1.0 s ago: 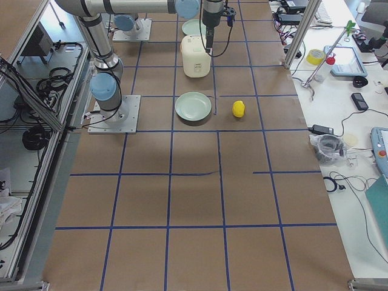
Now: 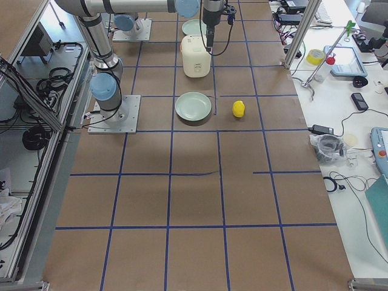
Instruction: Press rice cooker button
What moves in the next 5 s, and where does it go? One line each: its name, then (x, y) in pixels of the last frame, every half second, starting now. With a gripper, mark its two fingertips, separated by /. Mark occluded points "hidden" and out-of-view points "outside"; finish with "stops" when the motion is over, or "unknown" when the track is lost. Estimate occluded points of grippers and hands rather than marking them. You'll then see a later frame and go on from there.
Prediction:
robot gripper: (208, 51)/(210, 51) (208, 51)/(210, 51) (207, 51)/(209, 51) (203, 47)/(205, 47) (200, 44)/(202, 44) (198, 46)/(199, 46) (195, 48)/(197, 48) stops

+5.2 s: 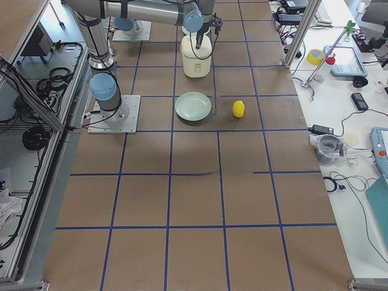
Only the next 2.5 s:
cream rice cooker lid: (196, 44) (195, 35) (195, 27) (195, 23) stops
robot gripper: (197, 49)/(199, 49) (203, 47)/(205, 47) (210, 44)/(212, 44) (212, 45)/(214, 45) (210, 47)/(212, 47) (209, 50)/(210, 50)

